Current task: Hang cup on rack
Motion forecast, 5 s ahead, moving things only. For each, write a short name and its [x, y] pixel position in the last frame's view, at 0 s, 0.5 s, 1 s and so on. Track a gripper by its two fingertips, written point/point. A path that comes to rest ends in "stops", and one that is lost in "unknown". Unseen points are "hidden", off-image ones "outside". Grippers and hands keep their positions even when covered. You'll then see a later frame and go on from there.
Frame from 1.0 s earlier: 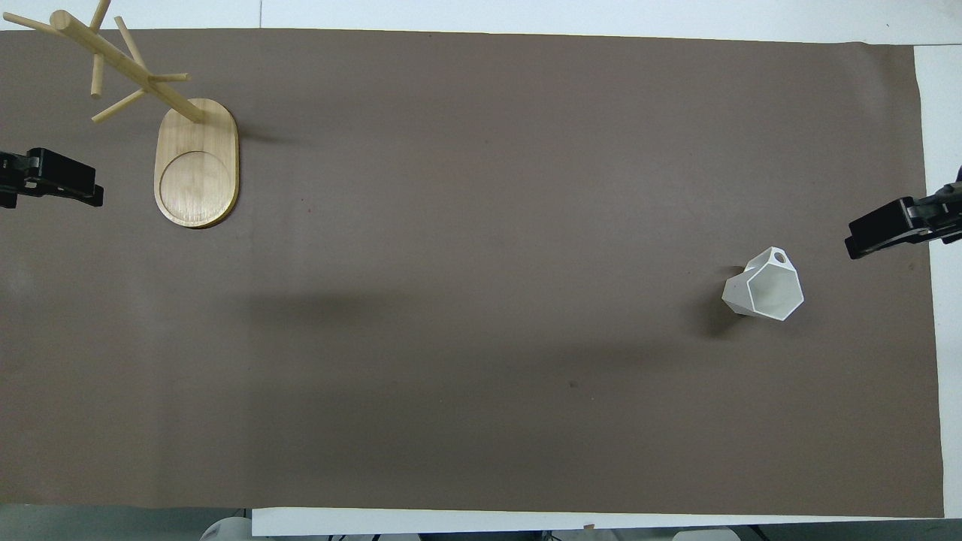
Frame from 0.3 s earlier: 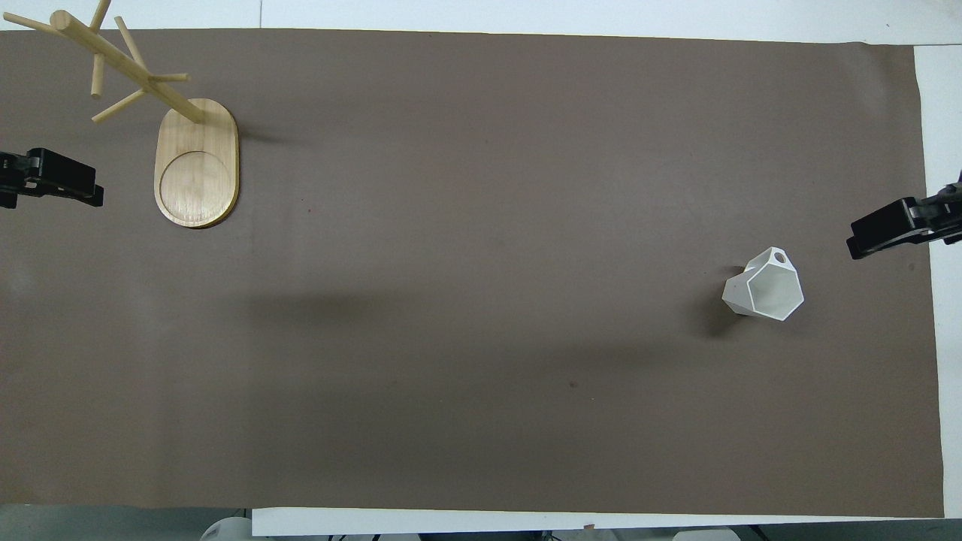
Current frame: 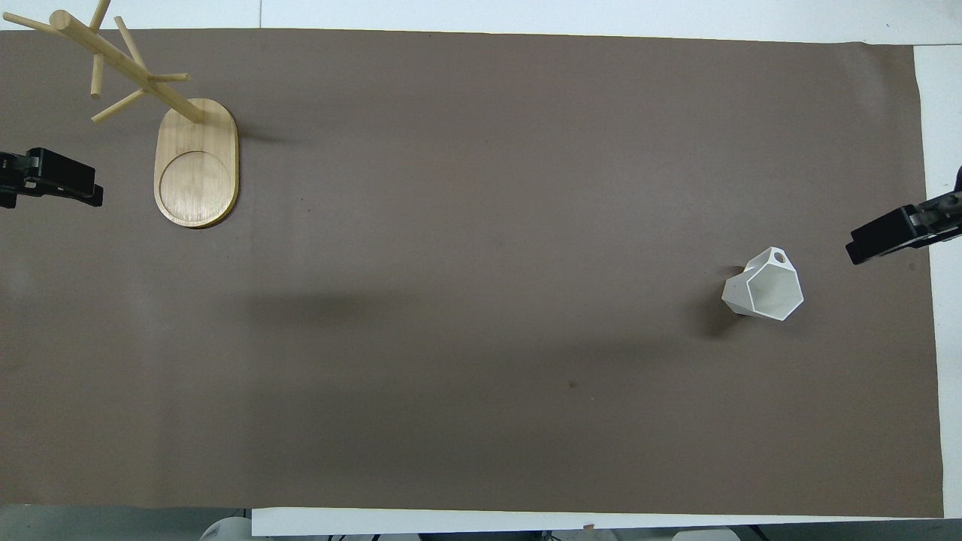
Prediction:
white faceted cup: [764, 286] [764, 286] [764, 286] [764, 286] [764, 286] [763, 286] [760, 286] [738, 280] [686, 257] [602, 229] [527, 221]
robot's left gripper: [91, 196]/[9, 198] [91, 196]/[9, 198] [91, 196]/[9, 198] [91, 196]/[9, 198] [91, 196]/[9, 198] [91, 196]/[9, 198] [91, 196]/[9, 198] [97, 195]/[15, 197] [252, 178]/[172, 184] [453, 177]/[382, 198] [519, 189]/[449, 216]
robot's right gripper: [938, 229]/[857, 254] [922, 189]/[899, 249] [864, 222]/[868, 278] [803, 266]/[805, 320] [788, 268]/[788, 322] [766, 271]/[765, 324] [751, 267]/[750, 321] [725, 268]/[726, 321] [673, 256]/[680, 301] [576, 213]/[577, 265] [523, 209]/[518, 260]

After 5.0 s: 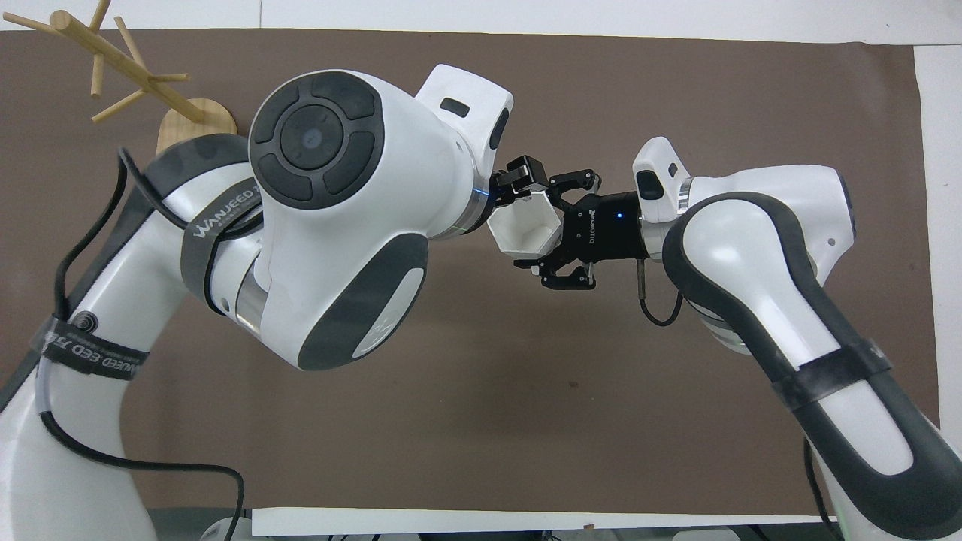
white faceted cup: [525, 221] [527, 218] [526, 219] [527, 218] [499, 199] [384, 115] [297, 93] [242, 100] [207, 102] [194, 108] [184, 108]
robot's left gripper: [520, 189]/[450, 216] [516, 203]/[452, 228] [516, 233]/[477, 249] [510, 239]/[502, 243] [481, 219]/[478, 220] [345, 117]/[343, 119] [283, 124]/[281, 126] [215, 126]/[214, 128] [193, 131]/[191, 133] [176, 138]/[168, 154] [171, 162]/[129, 204]
robot's right gripper: [522, 208]/[518, 260] [523, 204]/[518, 256] [520, 206]/[515, 258] [522, 205]/[517, 256] [527, 193]/[520, 256] [628, 199]/[629, 261] [766, 201]/[759, 267] [919, 214]/[867, 268] outside/[891, 261] [952, 249]/[865, 263] [952, 251]/[865, 265]

